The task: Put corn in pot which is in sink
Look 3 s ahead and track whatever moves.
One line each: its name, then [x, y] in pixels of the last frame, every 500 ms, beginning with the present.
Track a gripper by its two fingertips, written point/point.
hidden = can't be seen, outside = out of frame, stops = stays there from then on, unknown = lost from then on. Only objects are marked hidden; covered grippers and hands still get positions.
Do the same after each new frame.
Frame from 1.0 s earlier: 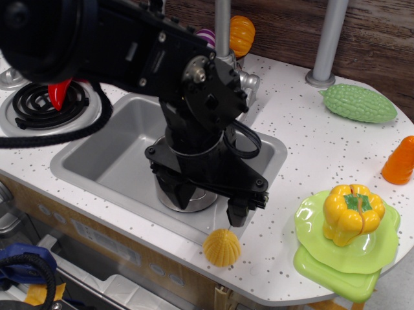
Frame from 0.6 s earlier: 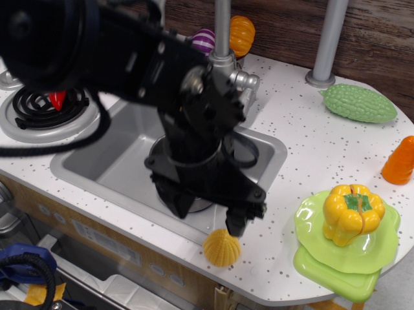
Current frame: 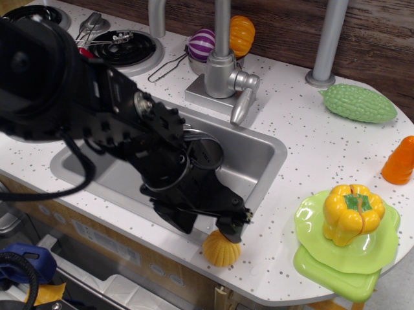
yellow ridged toy corn: [222, 248] [217, 249] [215, 250] [203, 215] [190, 164] [180, 156] [171, 170]
black robot gripper: [188, 233]/[235, 242] [189, 242]/[235, 255] [195, 246]/[231, 260] [187, 210]/[216, 224] [179, 157]/[198, 174] [171, 135]/[186, 154] [161, 125]/[175, 148]

